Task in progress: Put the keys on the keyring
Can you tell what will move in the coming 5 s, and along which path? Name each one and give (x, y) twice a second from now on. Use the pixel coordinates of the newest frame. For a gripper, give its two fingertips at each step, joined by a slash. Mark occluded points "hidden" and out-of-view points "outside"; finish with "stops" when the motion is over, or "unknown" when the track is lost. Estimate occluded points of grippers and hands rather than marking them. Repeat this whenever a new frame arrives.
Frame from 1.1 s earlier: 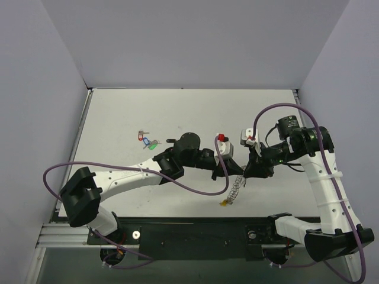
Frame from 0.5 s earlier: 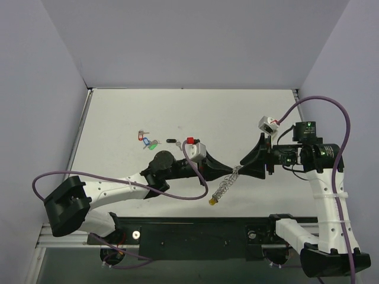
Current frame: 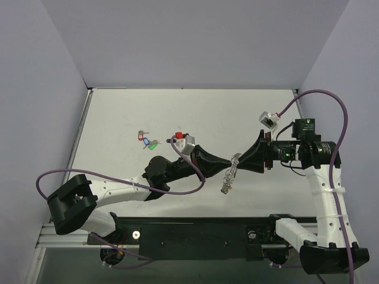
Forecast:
metal keyring disc with wire loops: (231, 173) (228, 174) (228, 170) (228, 168) (224, 170) (223, 168) (222, 170) stops
key with yellow tag: (224, 191) (220, 195) (221, 188) hidden (213, 188) (213, 183) (219, 189) (221, 191) (216, 186) (220, 186) (222, 192)
robot's left gripper: (231, 163)/(231, 163) (230, 159)/(230, 159) (230, 157)/(230, 157) (228, 156)/(228, 156) (227, 157)/(227, 157) (226, 157)/(226, 157) (223, 158)/(223, 158) (222, 159)/(222, 159) (222, 158)/(222, 158) (223, 160)/(223, 160) (223, 161)/(223, 161)
robot's right gripper: (237, 165)/(239, 159) (236, 162)/(237, 158) (235, 160)/(236, 158) (233, 160)/(233, 159) (230, 160)/(230, 160) (228, 159)/(228, 159) stops

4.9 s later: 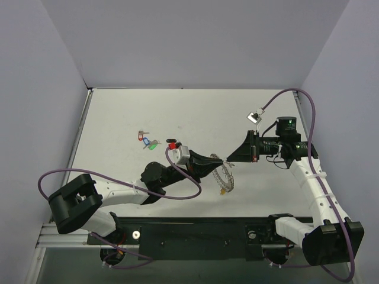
metal keyring disc with wire loops: (222, 173) (219, 171) (217, 171) (217, 162) (216, 148) (235, 135) (236, 134) (227, 149) stops
key with yellow tag: (223, 192) (215, 192) (212, 188) hidden hidden (234, 154) (236, 136) (241, 138) stops
key with black tag: (229, 164) (225, 164) (225, 166) hidden hidden (237, 128) hidden (221, 155) stops
robot's left gripper: (223, 161)/(223, 161) (219, 159)/(219, 159) (219, 160)/(219, 160) (216, 160)/(216, 160) (219, 136)/(219, 136) (236, 120)/(236, 120) (232, 123)/(236, 123) (192, 119)/(205, 124) (149, 132)/(164, 135) (143, 137)/(159, 142) (144, 138)/(160, 143)
robot's right gripper: (227, 159)/(227, 158) (224, 159)/(224, 159) (225, 160)/(225, 160) (237, 150)/(243, 147) (255, 157)/(275, 154) (262, 160)/(284, 159) (264, 159)/(286, 159) (261, 161)/(282, 159) (257, 166)/(274, 162) (258, 162)/(275, 162) (269, 141)/(286, 149)

